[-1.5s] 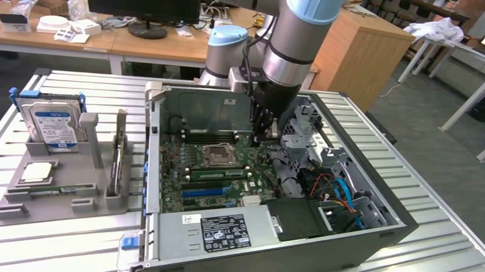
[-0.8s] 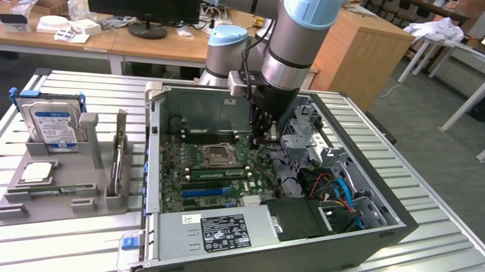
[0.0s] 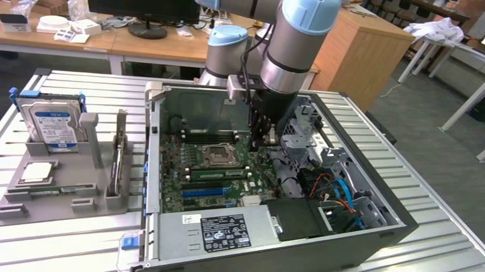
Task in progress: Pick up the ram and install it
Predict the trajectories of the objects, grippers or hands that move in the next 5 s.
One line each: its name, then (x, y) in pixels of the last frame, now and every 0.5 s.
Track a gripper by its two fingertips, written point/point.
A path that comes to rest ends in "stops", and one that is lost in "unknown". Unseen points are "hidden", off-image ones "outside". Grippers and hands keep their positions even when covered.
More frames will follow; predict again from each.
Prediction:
gripper: (252, 150)/(252, 150) (251, 152)/(251, 152) (251, 153)/(251, 153) (250, 154)/(250, 154) (250, 155)/(250, 156) (250, 156)/(250, 157) (249, 158)/(249, 158) stops

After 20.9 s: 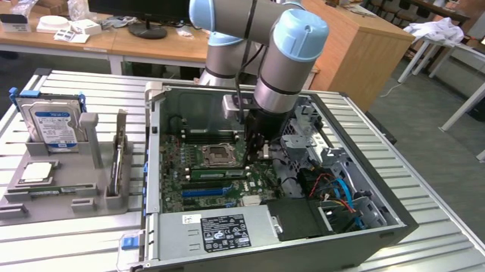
gripper: (248, 163)/(248, 163) (243, 163)/(243, 163) (237, 163)/(237, 163) (230, 163)/(230, 163) (223, 163)/(223, 163) (217, 163)/(217, 164) (213, 164)/(213, 164) (210, 164)/(210, 164) stops

